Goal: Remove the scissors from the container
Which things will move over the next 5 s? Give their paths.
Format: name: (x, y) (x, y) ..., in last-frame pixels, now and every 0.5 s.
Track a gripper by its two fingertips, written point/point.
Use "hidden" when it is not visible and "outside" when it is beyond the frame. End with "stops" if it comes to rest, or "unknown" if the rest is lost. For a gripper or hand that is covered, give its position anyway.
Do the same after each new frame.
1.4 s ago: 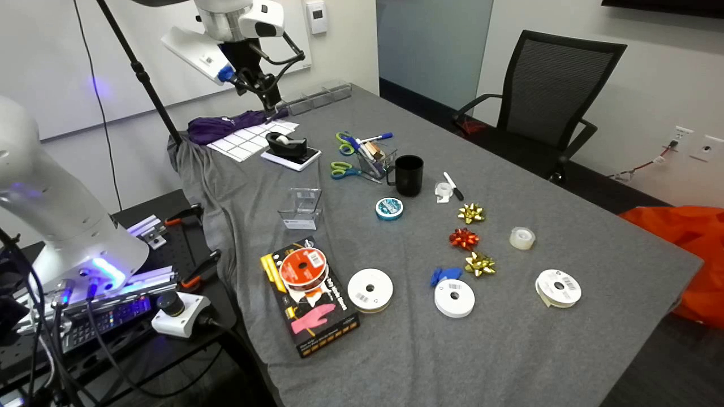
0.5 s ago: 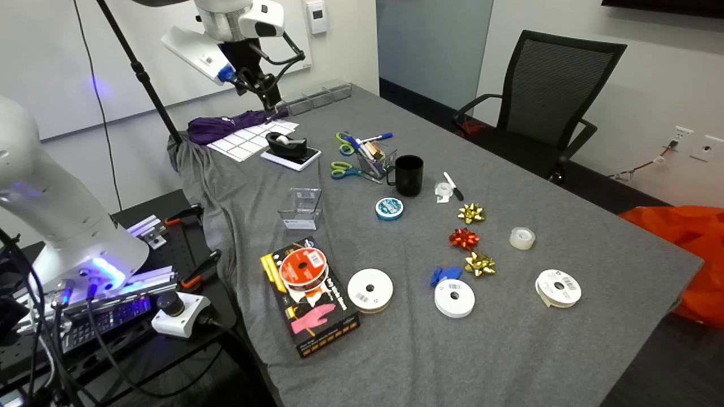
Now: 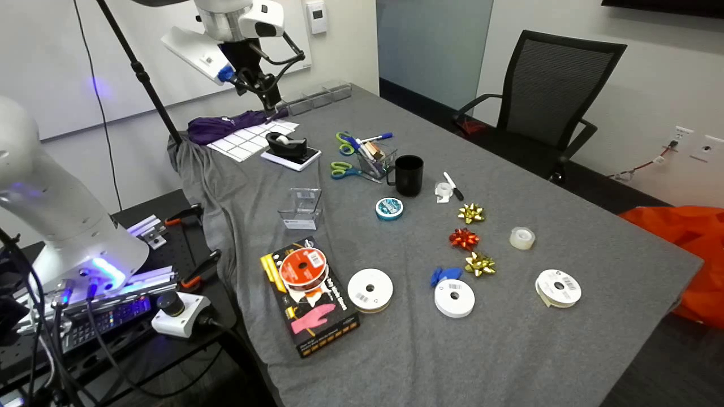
gripper: (271, 113)/(245, 95) (271, 113)/(245, 95) (271, 113)/(245, 95) (271, 113)/(245, 95) (271, 113)/(245, 95) (271, 113)/(245, 95) (271, 113)/(245, 95) (271, 113)/(245, 95) (275, 109)/(249, 91) (277, 107)/(251, 90) (303, 104)/(280, 93)

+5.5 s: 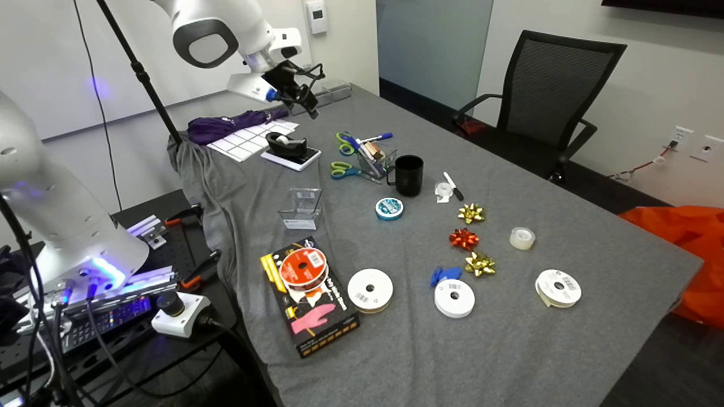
gripper: (315, 115)/(293, 108) (329, 122)/(308, 117) (342, 130)/(321, 126) (350, 145)/(332, 139) (350, 147)/(334, 139) (349, 144)/(331, 139) (349, 142)/(329, 139) (352, 139)/(332, 136) (353, 136)/(343, 134) stops

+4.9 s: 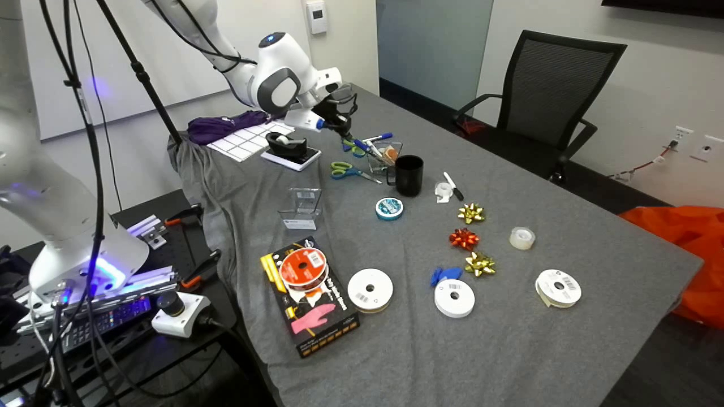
gripper: (349, 137)/(346, 137) (345, 126)/(343, 124) (347, 112)/(344, 109) (359, 122)/(347, 113) (353, 136)/(346, 121) (341, 133)/(342, 117) (345, 138)/(348, 121) (354, 134)/(356, 116) (358, 139)/(360, 122) stops

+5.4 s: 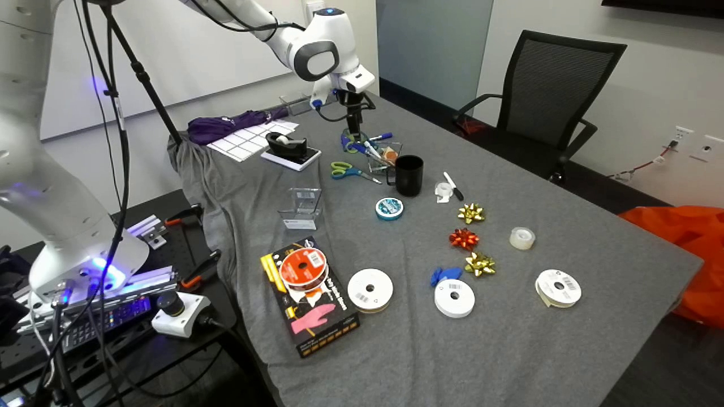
green and blue scissors: (361, 148) (361, 148) (361, 149) (361, 150) (362, 149) (363, 148) (363, 143) (363, 134) (358, 119) (346, 111) (339, 127)
gripper: (359, 139)/(360, 123) (354, 137)/(355, 121) (354, 137)/(355, 123) (354, 142)/(356, 128) (352, 149)/(353, 135) (353, 149)/(354, 141) (353, 146)/(354, 144) (354, 141)/(354, 139) (347, 121)/(347, 119) (330, 107)/(329, 105) (306, 118)/(305, 116)

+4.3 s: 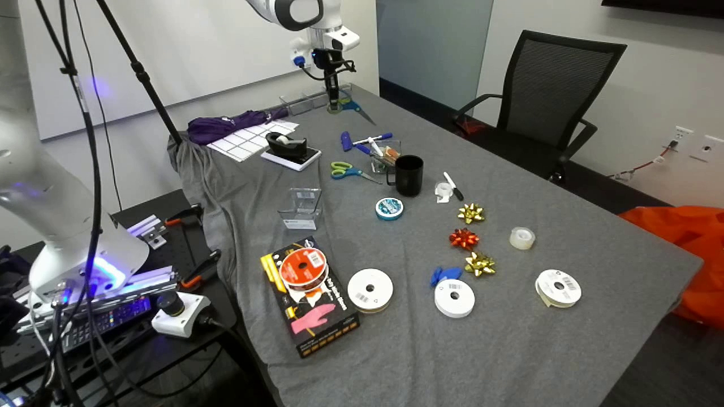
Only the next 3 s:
green and blue scissors: (348, 105) (342, 122) (335, 138) (345, 172) (346, 199) (346, 203) (345, 205)
gripper: (336, 109)/(335, 107) (310, 112)/(309, 110) (319, 135)/(318, 134) (333, 170)/(332, 170) (336, 182)/(335, 185) (341, 176)/(339, 179) (349, 165)/(347, 158)

